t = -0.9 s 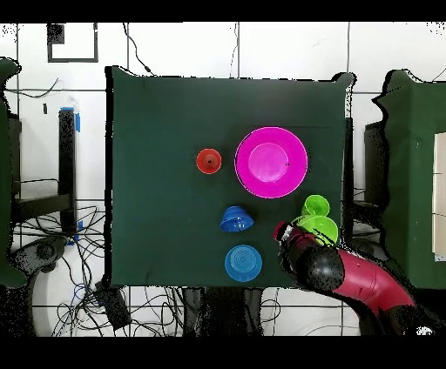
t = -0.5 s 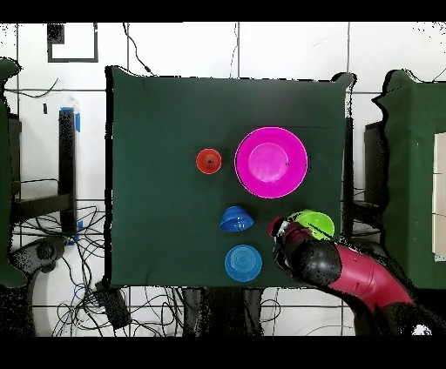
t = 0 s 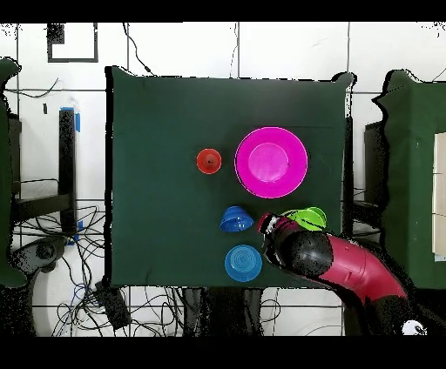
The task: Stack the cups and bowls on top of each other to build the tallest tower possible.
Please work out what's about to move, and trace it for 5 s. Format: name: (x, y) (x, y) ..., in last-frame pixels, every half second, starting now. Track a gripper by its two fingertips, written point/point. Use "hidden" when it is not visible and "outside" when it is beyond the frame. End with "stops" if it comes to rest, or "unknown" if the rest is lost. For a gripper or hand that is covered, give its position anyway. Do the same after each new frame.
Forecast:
lime green bowl: (296, 235) (295, 231) (312, 215) (320, 197) (305, 182) (278, 172) (269, 168) (272, 164) (277, 170) (273, 169) (269, 166)
gripper: (279, 224)/(279, 224) (276, 222)/(276, 222) (289, 204)/(289, 204) (301, 186)/(301, 186) (287, 170)/(287, 170) (260, 160)/(260, 160) (250, 160)/(253, 161) (253, 155)/(265, 161) (262, 156)/(275, 162) (261, 157)/(274, 164) (252, 154)/(266, 161)

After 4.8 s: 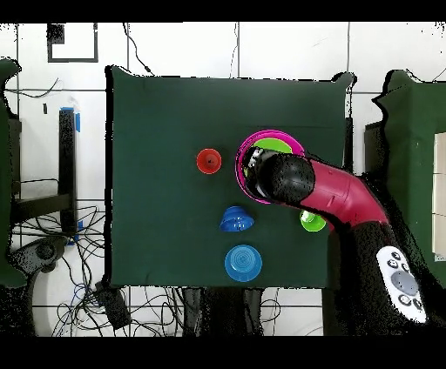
gripper: (258, 157)/(271, 163) (247, 157)/(262, 164) (241, 161)/(257, 168) (241, 138)/(256, 145) (239, 133)/(253, 140) (227, 142)/(240, 150) (208, 155)/(221, 164) (221, 180)/(233, 190) (244, 202)/(255, 212) (235, 211)/(247, 219) (219, 215)/(231, 222)

